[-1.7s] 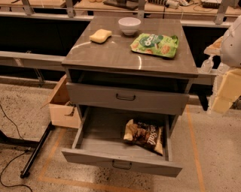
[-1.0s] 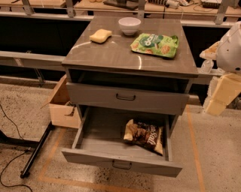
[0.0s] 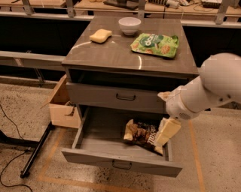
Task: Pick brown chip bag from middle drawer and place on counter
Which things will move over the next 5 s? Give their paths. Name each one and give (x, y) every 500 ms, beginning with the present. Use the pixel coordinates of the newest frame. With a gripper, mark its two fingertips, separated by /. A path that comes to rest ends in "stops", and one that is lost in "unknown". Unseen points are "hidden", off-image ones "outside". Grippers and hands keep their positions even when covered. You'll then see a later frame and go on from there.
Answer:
robot gripper: (157, 145)/(158, 95) (147, 141)/(150, 94) (145, 141)/(148, 95) (147, 140)/(152, 96) (151, 138)/(159, 99) (156, 141)/(164, 105) (157, 140)/(163, 113) (155, 136)/(158, 122) (152, 137)/(156, 124) (149, 141)/(156, 121) (147, 145)/(156, 118)

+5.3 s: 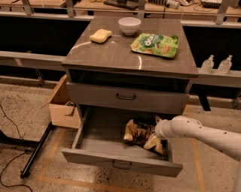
brown chip bag: (144, 136) (144, 135) (144, 135) (143, 134) (143, 132) (143, 132) (143, 131) (157, 132) (171, 132) (176, 111) (174, 99)
robot gripper: (145, 148)/(156, 117) (144, 144)/(153, 119) (143, 141)/(150, 121) (143, 137)/(148, 124) (145, 133)/(149, 127) (146, 133)/(149, 126) (146, 132)/(149, 125) (162, 133)/(166, 124) (177, 134)/(182, 123) (183, 114)/(190, 103) (183, 103)/(190, 92)

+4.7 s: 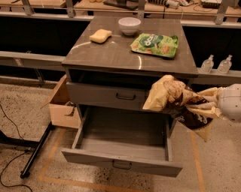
brown chip bag: (177, 104) (173, 97) (155, 86) (134, 72) (125, 60) (120, 49) (119, 39) (121, 35) (123, 37) (125, 39) (125, 41)
robot gripper: (186, 107)/(193, 96) (181, 101)/(189, 90) (163, 90)/(170, 80) (141, 75)/(147, 66) (132, 63)/(138, 54) (127, 52)/(132, 43) (125, 42)/(130, 32) (127, 37)/(132, 27) (128, 38)/(132, 28) (128, 40)/(132, 30) (130, 47)/(134, 24)

